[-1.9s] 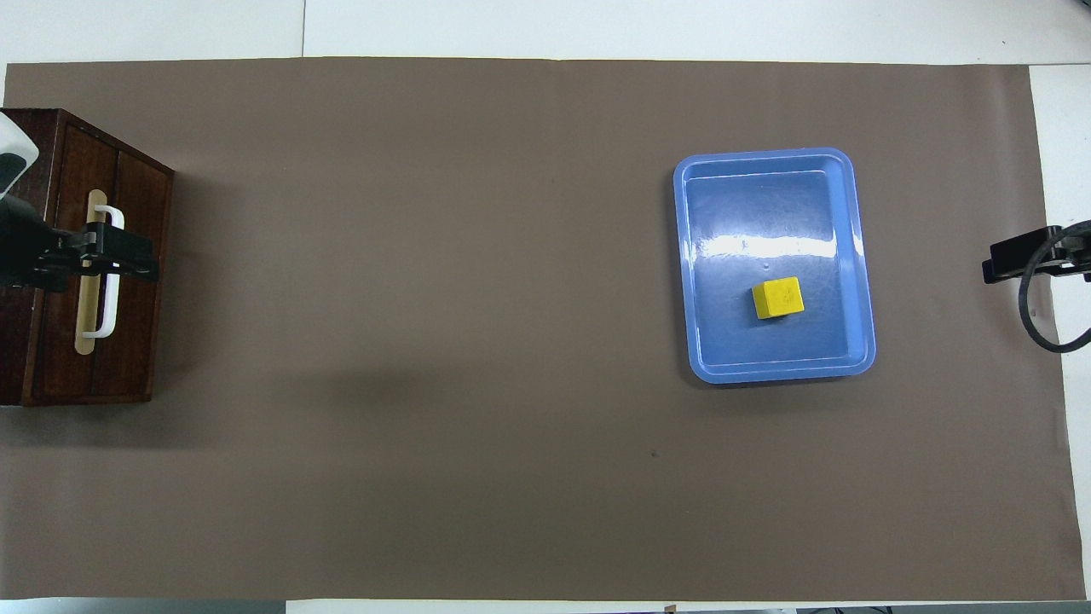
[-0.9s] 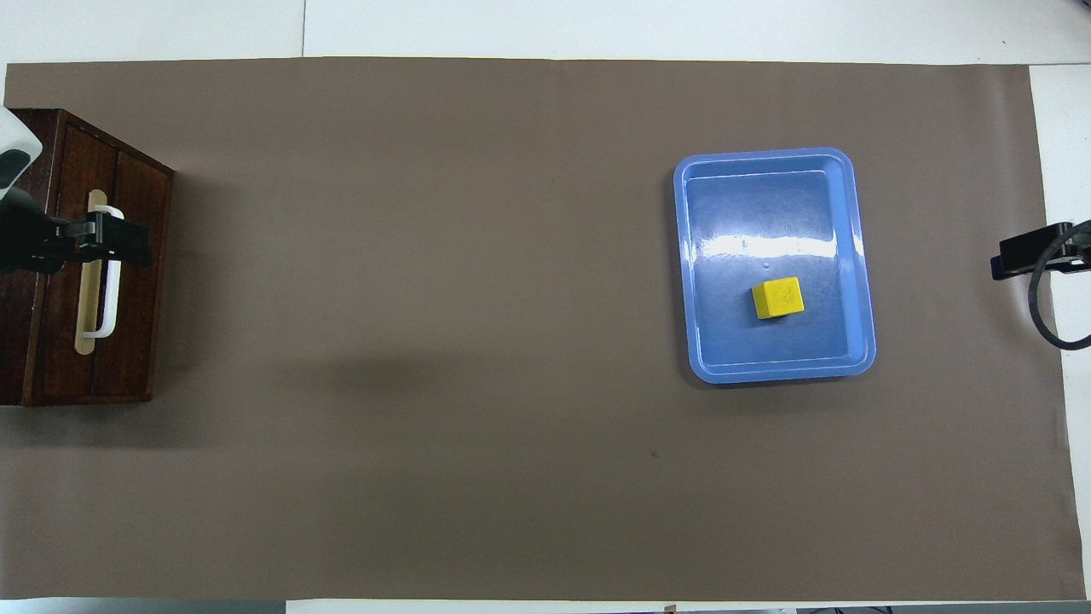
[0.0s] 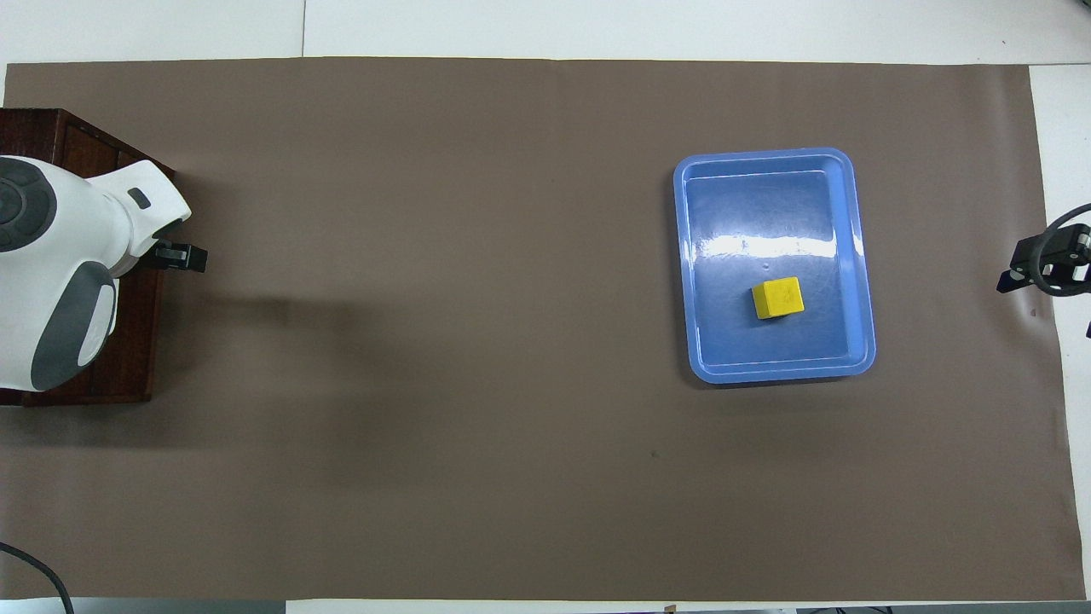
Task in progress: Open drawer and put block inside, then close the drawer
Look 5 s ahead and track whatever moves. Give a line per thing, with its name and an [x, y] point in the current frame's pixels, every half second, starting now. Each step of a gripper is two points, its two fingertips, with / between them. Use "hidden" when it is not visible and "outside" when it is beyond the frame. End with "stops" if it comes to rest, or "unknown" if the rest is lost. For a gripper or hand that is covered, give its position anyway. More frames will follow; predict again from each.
yellow block: [777, 298] [777, 298] [777, 298] [777, 298] [777, 298] [777, 298] [777, 298] [777, 298] [777, 298] [778, 290] [757, 260]
wooden drawer with white handle: [17, 269] [19, 269] [45, 268] [96, 269] [140, 271] stops
robot's left gripper: [183, 257]/[104, 246] [169, 256]/[89, 244] [198, 263]/[123, 248] [277, 269]/[206, 253] [318, 278]/[248, 264] [321, 281]/[251, 268] [308, 258]/[232, 250] [298, 225]/[220, 253] [294, 216]/[241, 281] [306, 219]/[272, 294] [299, 219]/[279, 298]
robot's right gripper: [1089, 326]/[1006, 284] [996, 355]/[936, 289] [907, 323]/[877, 253] [862, 316]/[841, 252] [831, 323]/[810, 264] [818, 313]/[800, 254] [799, 315]/[779, 257] [797, 318]/[776, 261] [789, 316]/[773, 273] [785, 310]/[773, 277] [779, 270]/[766, 235]

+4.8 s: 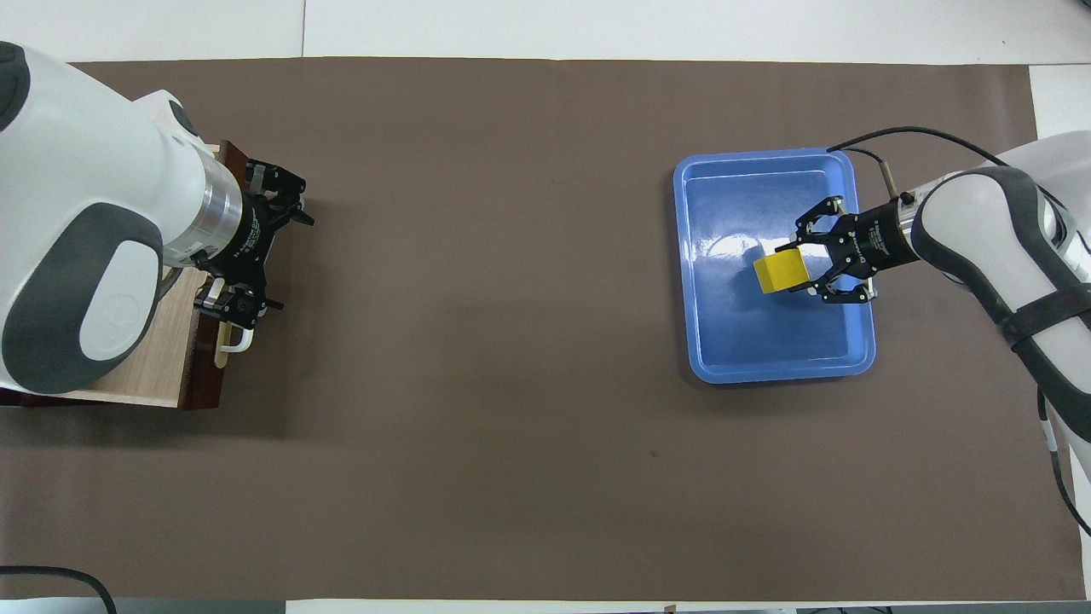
yellow block: [781, 271] [702, 233] [594, 235] [536, 244] [523, 246] [523, 247] [523, 248] [522, 250] [521, 254] [498, 259] [364, 243]
robot's left gripper: [302, 220]/[276, 298] [302, 213]/[296, 293] [343, 232]/[349, 310] [432, 247]/[450, 323] [484, 204]/[507, 277] [516, 219]/[530, 292] [509, 223]/[523, 295] [505, 227]/[518, 293] [504, 235]/[513, 278] [502, 238]/[510, 281] [320, 208]/[324, 256]
robot's right gripper: [789, 285]/[777, 251] [719, 247]/[707, 208] [601, 253]/[594, 211] [533, 269]/[529, 226] [528, 268]/[526, 225] [530, 269]/[528, 227] [529, 270]/[526, 227] [528, 272]/[525, 229] [528, 279]/[524, 236] [532, 280]/[529, 215] [538, 279]/[534, 206]

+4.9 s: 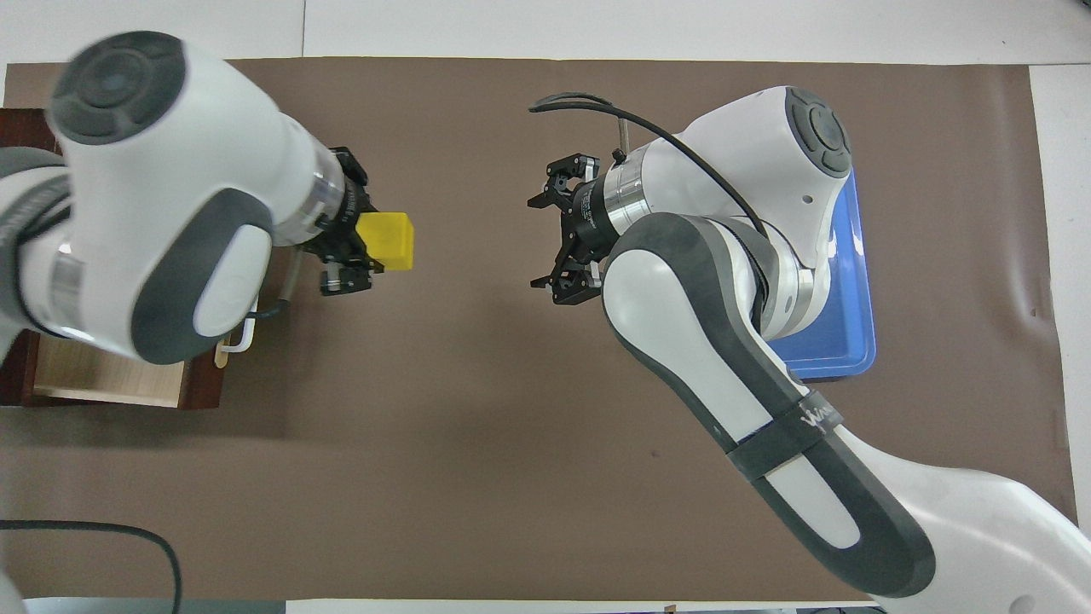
yellow block: [385, 241] [261, 255] [138, 270] [155, 293] [153, 295] [108, 295] [65, 295] hidden hidden hidden hidden
wooden drawer with white handle: [145, 271] [145, 271] [145, 271] [145, 271] [144, 271] [110, 270] [75, 269] [24, 269] stops
robot's left gripper: [375, 217]/[379, 263] [155, 202]/[153, 252] [130, 241]/[124, 284] [143, 257]/[135, 313] [233, 229]/[216, 302] [234, 247]/[222, 315] [150, 234]/[144, 304] [82, 234]/[72, 304] [103, 232]/[76, 303] [152, 276]/[80, 332] [171, 260]/[85, 283]
robot's right gripper: [537, 280]/[533, 207] [585, 264]/[582, 191] [703, 241]/[689, 165] [817, 257]/[772, 191] [972, 247]/[891, 218] outside/[999, 256] [1079, 263]/[985, 268] [1074, 265]/[981, 268] [1075, 266]/[982, 269] [1065, 265]/[972, 269] [1066, 264]/[972, 269]

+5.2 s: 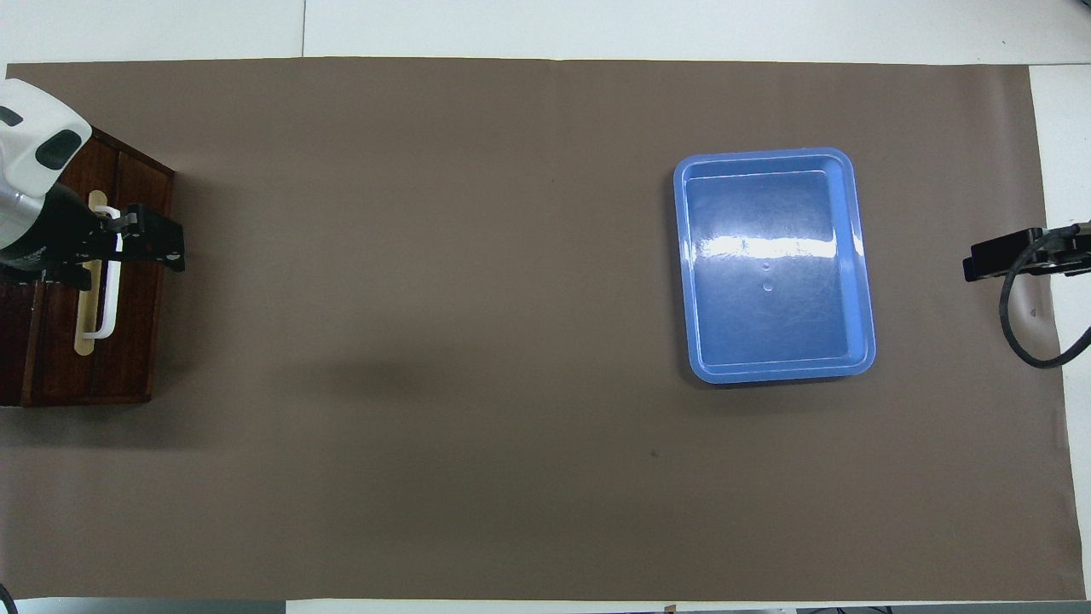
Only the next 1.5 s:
robot's left gripper: [176, 260]/[88, 279] [169, 264]/[78, 279] [175, 279]/[84, 281] [150, 279]/[60, 279]

